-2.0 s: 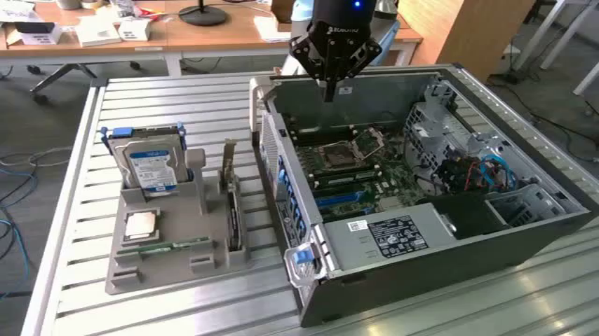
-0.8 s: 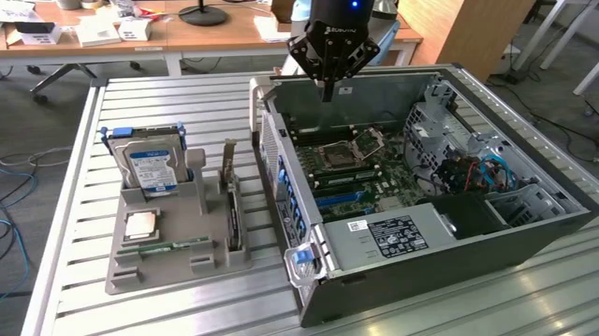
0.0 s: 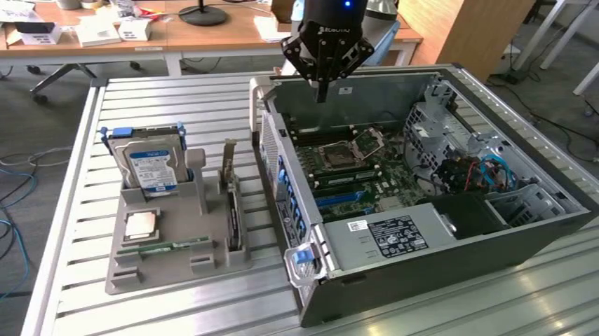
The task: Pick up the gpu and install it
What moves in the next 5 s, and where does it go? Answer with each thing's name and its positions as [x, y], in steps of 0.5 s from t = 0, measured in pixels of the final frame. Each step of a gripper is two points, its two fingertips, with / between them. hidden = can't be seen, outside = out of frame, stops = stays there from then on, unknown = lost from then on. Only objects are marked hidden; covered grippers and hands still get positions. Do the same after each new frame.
gripper: [318, 99]/[318, 99] [314, 99]/[313, 99] [308, 100]/[307, 100] [301, 100]/[300, 100] [294, 101]/[294, 101] [287, 102]/[286, 102] [278, 102]/[278, 102] [270, 103]/[270, 103] [263, 103]/[263, 103] [257, 104]/[257, 104] [252, 104]/[251, 104]

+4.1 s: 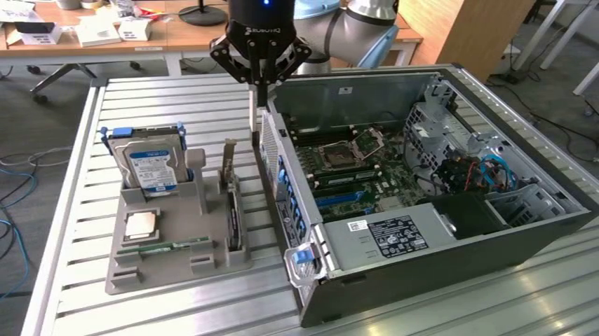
gripper: [262, 103]/[261, 103] [256, 104]/[256, 104] [250, 104]/[250, 104] [245, 105]/[244, 105] [238, 106]/[237, 106] [230, 106]/[230, 106] [226, 107]/[225, 107] [226, 107]/[225, 107] [226, 108]/[225, 108] [225, 112]/[225, 112] [224, 117]/[224, 117]

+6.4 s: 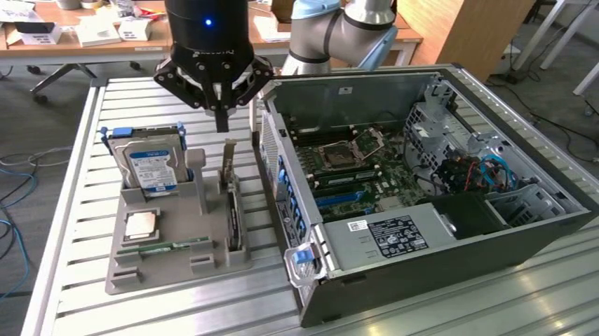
gripper: [223, 129]/[223, 129] [223, 132]/[223, 132] [223, 136]/[223, 136] [223, 137]/[223, 137] [223, 137]/[223, 138] [223, 137]/[223, 138] [227, 137]/[219, 138] [234, 136]/[211, 138] [236, 136]/[210, 138] [236, 140]/[210, 142] [236, 145]/[211, 147]

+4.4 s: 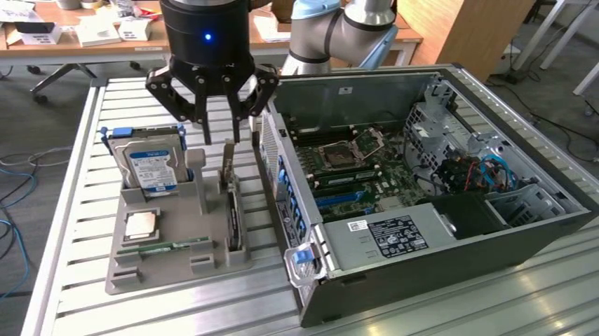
gripper: [236, 139]/[210, 141] [236, 144]/[211, 146] [236, 149]/[212, 151] [237, 154]/[212, 156] [237, 158]/[213, 160] [237, 163]/[214, 165] [238, 167]/[214, 169] [238, 171]/[215, 173] [238, 175]/[216, 177] [238, 179]/[216, 181] [239, 183]/[217, 185]

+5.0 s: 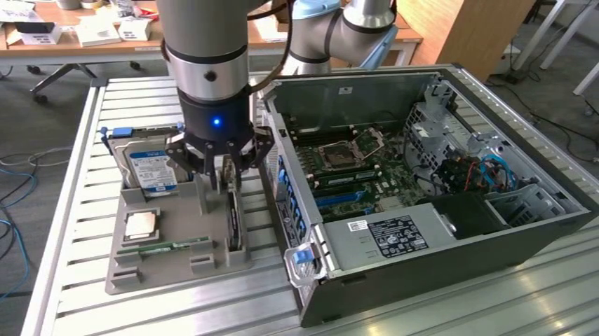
gripper: [239, 183]/[217, 185] [239, 186]/[217, 189] [239, 187]/[218, 189] [241, 187]/[220, 189] [243, 187]/[222, 189] [243, 189]/[222, 192] [244, 193]/[223, 195] [244, 196]/[223, 198] [244, 199]/[224, 201] [244, 201]/[224, 204] [244, 204]/[224, 207]

